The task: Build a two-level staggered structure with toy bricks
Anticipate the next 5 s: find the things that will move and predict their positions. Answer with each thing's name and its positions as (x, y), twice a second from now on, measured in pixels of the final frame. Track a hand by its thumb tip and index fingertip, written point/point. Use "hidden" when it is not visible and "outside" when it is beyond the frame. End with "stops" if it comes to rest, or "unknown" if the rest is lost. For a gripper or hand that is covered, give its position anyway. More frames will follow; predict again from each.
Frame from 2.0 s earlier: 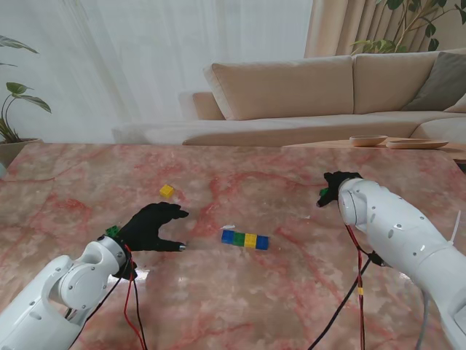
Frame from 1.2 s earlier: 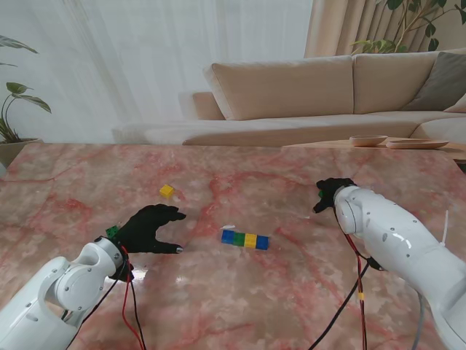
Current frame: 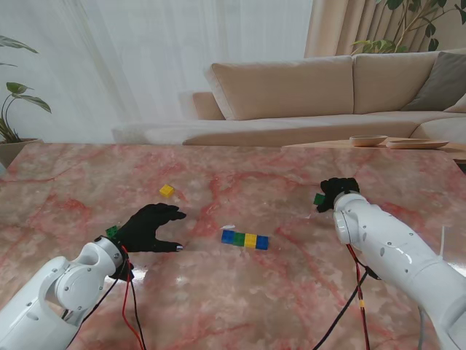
green brick: (320, 200) (319, 200) (319, 200) (318, 202) (308, 212) (287, 225) (267, 236) (258, 237) stops
right hand: (318, 210)/(323, 187) (317, 209)/(322, 190) (319, 207)/(320, 190) (317, 210)/(317, 193) (309, 220)/(307, 203) (285, 233)/(285, 215) (267, 246)/(264, 226) (258, 246)/(256, 227) stops

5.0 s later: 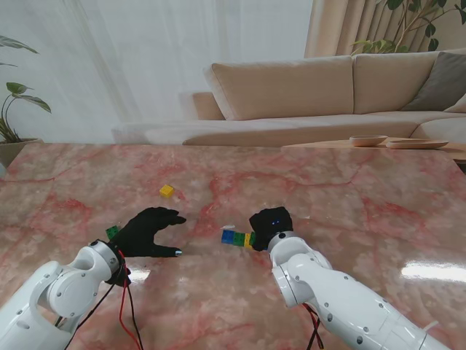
right hand: (256, 248)/(253, 228) (256, 247)/(254, 228) (256, 247)/(254, 228) (256, 247)/(255, 228) (255, 248)/(255, 227) (250, 241)/(255, 222) (255, 229)/(259, 220) (257, 232)/(258, 224) (256, 233)/(256, 226) stops

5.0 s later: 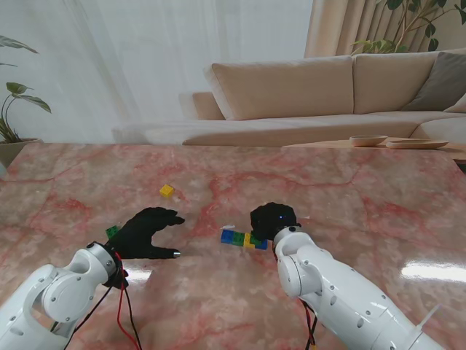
right hand: (254, 235)/(254, 227) (254, 235)/(255, 229) (253, 236)/(255, 229) (254, 236)/(254, 229) (254, 236)/(255, 229) (258, 245)/(259, 222) (260, 252)/(262, 218) (257, 253)/(258, 222) (255, 251)/(256, 224) (254, 248)/(255, 226) (252, 248)/(253, 227)

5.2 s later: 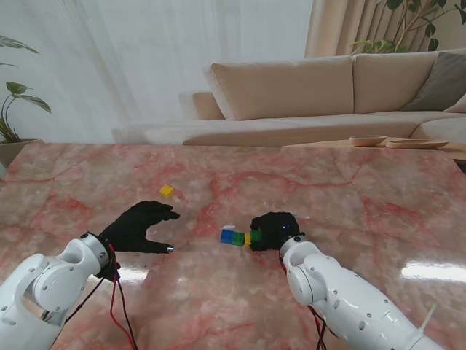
left hand: (173, 249)/(180, 216) (174, 244)/(180, 212) (173, 242)/(178, 211) (168, 214)/(171, 187) (160, 194)/(167, 172) (152, 192)/(173, 176) (156, 196)/(178, 182) (157, 201)/(175, 187) (156, 201)/(169, 187) (156, 203)/(167, 190) (157, 204)/(166, 191)

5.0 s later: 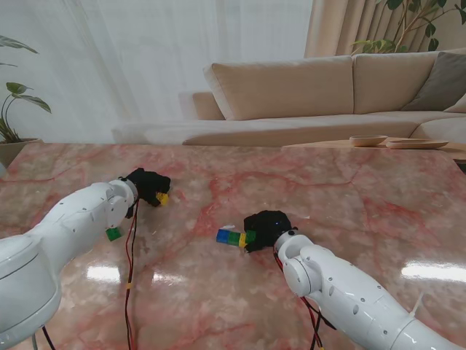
yellow brick: (162, 198) (170, 196) (194, 193) (213, 206) (223, 219) (230, 231) (234, 235) (235, 234) stops
left hand: (157, 204)/(166, 191) (166, 203)/(172, 190) (192, 200)/(196, 186) (211, 212)/(215, 198) (221, 226)/(225, 212) (228, 238)/(232, 223) (231, 243)/(235, 228) (234, 242)/(236, 227) stops

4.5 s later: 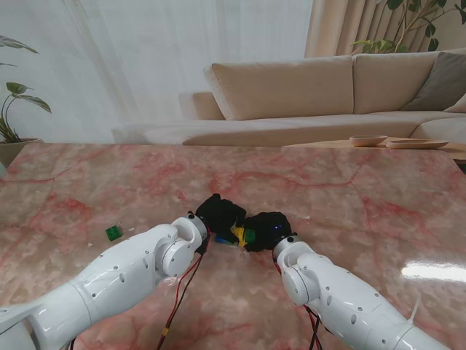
left hand: (237, 241)/(240, 225) (237, 241)/(240, 226) (237, 242)/(240, 226) (237, 242)/(240, 226) (238, 242)/(239, 226) (238, 241)/(238, 225) (238, 240)/(239, 224) (239, 239)/(240, 223) (239, 240)/(240, 222) (241, 231)/(241, 217) (233, 228)/(235, 222)

